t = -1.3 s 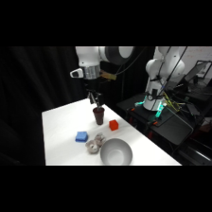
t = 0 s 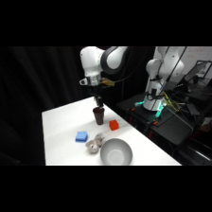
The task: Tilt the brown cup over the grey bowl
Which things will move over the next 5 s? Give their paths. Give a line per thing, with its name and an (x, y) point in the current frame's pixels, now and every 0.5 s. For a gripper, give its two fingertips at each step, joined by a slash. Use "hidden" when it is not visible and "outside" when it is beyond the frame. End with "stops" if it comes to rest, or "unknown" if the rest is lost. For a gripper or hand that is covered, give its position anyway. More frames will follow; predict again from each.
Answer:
brown cup: (99, 116) (99, 116) (98, 116) (96, 112) (96, 106) (103, 113) (117, 128) (122, 131) (134, 129) (138, 126) (116, 114)
gripper: (98, 105)/(101, 111) (98, 111)/(100, 117) (99, 116)/(100, 118) (96, 113)/(96, 114) (94, 102)/(95, 103) (105, 111)/(106, 111) (120, 126)/(121, 126) (120, 130)/(121, 130) (131, 122)/(132, 121) (136, 122)/(137, 122) (115, 113)/(115, 113)

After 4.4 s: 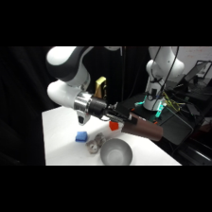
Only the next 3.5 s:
brown cup: (142, 128) (121, 116) (101, 107) (89, 105) (85, 109) (90, 113) (91, 115) (92, 117)
gripper: (137, 122)/(137, 121) (120, 117)/(120, 117) (100, 101)/(100, 101) (88, 101)/(88, 101) (85, 108)/(85, 109) (90, 114)/(90, 114) (92, 118)/(92, 118) (92, 117)/(91, 118)

